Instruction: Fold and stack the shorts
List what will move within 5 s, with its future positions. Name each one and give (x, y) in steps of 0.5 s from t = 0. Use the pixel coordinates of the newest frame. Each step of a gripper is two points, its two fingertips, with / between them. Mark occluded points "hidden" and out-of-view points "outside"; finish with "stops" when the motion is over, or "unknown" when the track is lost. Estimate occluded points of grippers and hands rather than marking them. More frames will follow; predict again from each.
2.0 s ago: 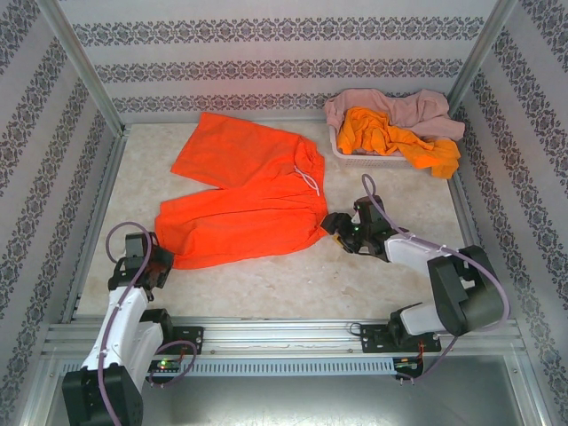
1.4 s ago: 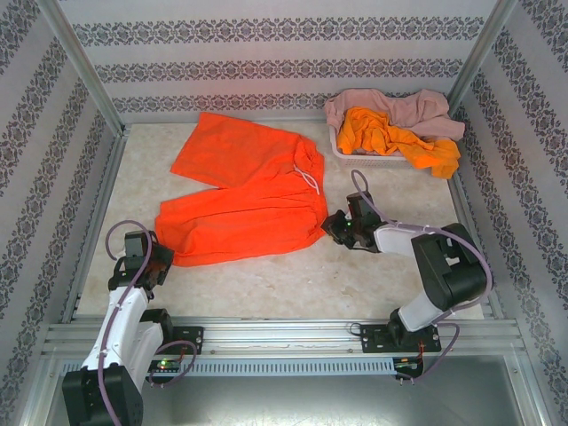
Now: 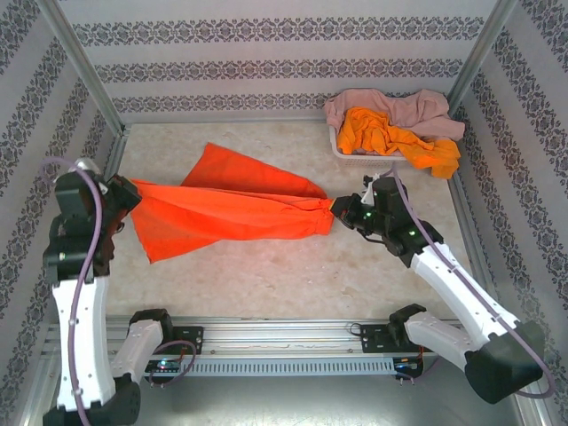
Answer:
red-orange shorts: (226, 203) (237, 198) (247, 196) (254, 196) (256, 200) (258, 203) (258, 204) (258, 204) (258, 204) (254, 204) (265, 207)
robot's left gripper: (127, 184)/(128, 184) (156, 146)/(156, 145) (177, 133)/(180, 131) (179, 135)/(203, 118) (197, 199)/(217, 182) (192, 215)/(212, 198) (264, 171)/(279, 172) (320, 216)/(324, 216) (315, 224)/(316, 224) (315, 224)/(316, 224) (270, 191)/(283, 190)
robot's right gripper: (331, 206)/(331, 207) (333, 203)/(333, 203) (331, 192)/(336, 199) (324, 174)/(334, 194) (291, 201)/(305, 219) (306, 216)/(320, 233) (348, 202)/(370, 215) (343, 212)/(358, 223) (331, 227)/(344, 235) (333, 228)/(337, 230) (338, 221)/(338, 221)

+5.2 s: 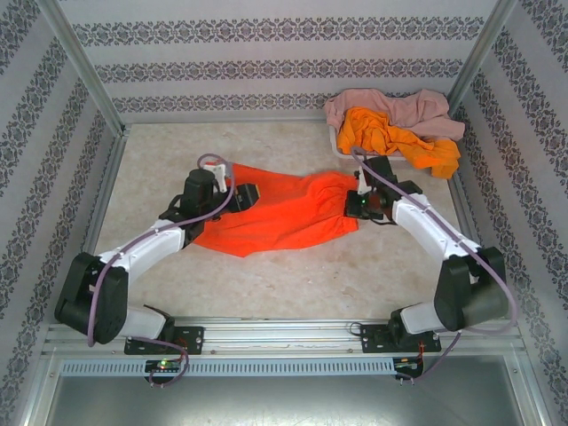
red-orange shorts: (274, 209) (321, 207) (318, 212) (312, 214) (311, 214) (311, 213) (310, 213) (310, 213) (310, 213) (308, 213) (303, 214)
robot's left gripper: (242, 193)/(257, 190) (233, 215)/(247, 212) (235, 219)/(248, 216) (229, 215)/(246, 210) (253, 198)/(268, 191) (289, 195)/(301, 186) (283, 189)/(295, 181) (285, 182)/(300, 177) (291, 225)/(307, 220) (290, 226)/(305, 221) (273, 211)/(294, 209)
robot's right gripper: (349, 209)/(350, 210) (390, 183)/(390, 183) (341, 177)/(342, 177) (257, 200)/(284, 194) (295, 198)/(314, 213) (305, 215)/(322, 231) (308, 229)/(325, 245) (323, 209)/(344, 222) (347, 211)/(371, 222) (342, 212)/(361, 217) (338, 215)/(353, 219)

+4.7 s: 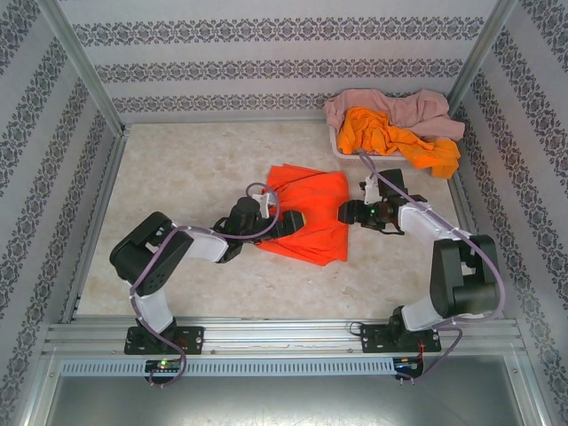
red-orange shorts: (305, 214) (302, 215) (322, 214) (410, 217) (413, 220) stops
robot's left gripper: (286, 225)/(304, 219) (264, 204)/(286, 204) (253, 214)/(276, 212) (245, 214)/(268, 211) (240, 219)/(262, 214) (236, 211)/(257, 211) (230, 218)/(252, 217) (228, 220)/(250, 220) (228, 223)/(250, 222) stops
robot's right gripper: (340, 216)/(358, 220) (332, 214)/(344, 216) (359, 214)/(359, 214) (443, 204)/(444, 204) (406, 141)/(441, 142) (359, 129)/(387, 127) (368, 136)/(373, 136) (380, 81)/(381, 81) (355, 77)/(379, 77) (341, 134)/(360, 137) (349, 132)/(350, 132)

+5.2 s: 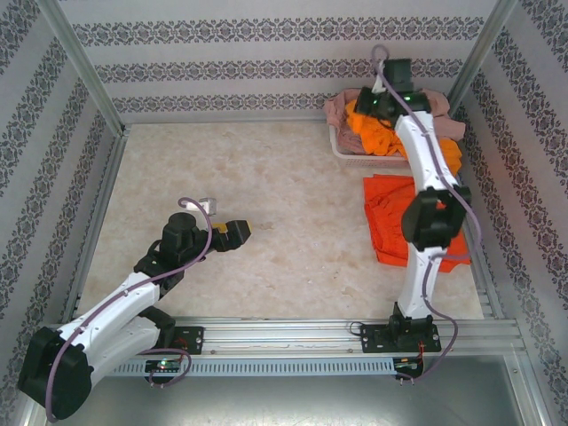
light orange shorts: (402, 139) (339, 124) (234, 133) (221, 169) (222, 179) (222, 179) (223, 179) (217, 178) (207, 181) (222, 189) (218, 194)
robot's left gripper: (227, 225)/(249, 224) (225, 223)/(247, 222) (214, 219)/(237, 219) (201, 219)/(225, 216) (212, 236)/(234, 227) (220, 234)/(236, 227) (225, 223)/(231, 220) (227, 179)/(227, 179) (224, 149)/(224, 149) (230, 161)/(231, 161) (231, 167)/(232, 167)
robot's right gripper: (361, 104)/(361, 104) (315, 26)/(315, 26) (244, 72)/(245, 72) (313, 158)/(335, 158) (303, 200)/(325, 200) (306, 207)/(329, 207) (308, 210)/(331, 210) (308, 213)/(329, 212) (288, 215)/(309, 204) (273, 206)/(294, 207) (251, 227)/(270, 233)

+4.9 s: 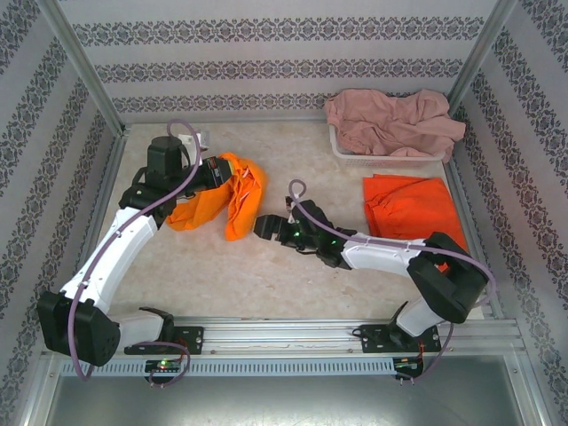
light orange shorts: (218, 193) (218, 194) (223, 182) (228, 174) (241, 199) (248, 203) (249, 209) (249, 216) (249, 221) (247, 220) (246, 216)
robot's left gripper: (231, 167)/(232, 167) (231, 167)/(231, 167) (215, 168)/(215, 168) (199, 193)/(199, 193) (257, 231)/(258, 231) (278, 216)/(284, 218) (259, 206)/(278, 216) (258, 219)/(280, 229) (192, 197)/(217, 189) (203, 209)/(214, 197) (209, 186)/(209, 186)
robot's right gripper: (256, 225)/(275, 231) (250, 209)/(259, 213) (267, 169)/(267, 169) (265, 115)/(265, 115) (263, 121)/(268, 135) (312, 121)/(322, 144) (315, 171)/(335, 177) (318, 196)/(333, 207) (305, 209)/(319, 218) (303, 201)/(311, 208) (308, 197)/(308, 197)

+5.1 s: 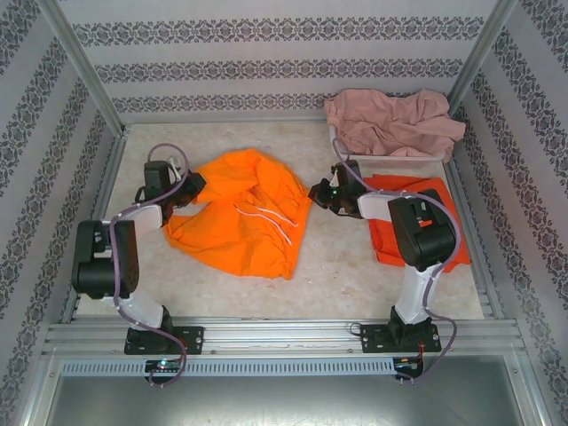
light orange shorts: (246, 216) (240, 183) (234, 160) (215, 163) (195, 166) (229, 188) (235, 185) (236, 191) (236, 197) (238, 200) (242, 200)
robot's left gripper: (204, 180)/(204, 180) (162, 123)/(162, 123) (128, 83)/(128, 83) (70, 45)/(71, 45) (91, 42)/(92, 42) (156, 104)/(157, 104) (166, 98)/(172, 95) (147, 93)/(171, 80) (164, 186)/(183, 167) (173, 213)/(191, 193) (164, 205)/(182, 187)
robot's right gripper: (310, 194)/(310, 195) (319, 150)/(320, 150) (319, 133)/(320, 133) (282, 135)/(283, 135) (298, 153)/(298, 153) (322, 160)/(322, 160) (315, 141)/(323, 143) (314, 117)/(330, 123) (273, 186)/(292, 189) (280, 215)/(298, 222) (292, 215)/(309, 224)

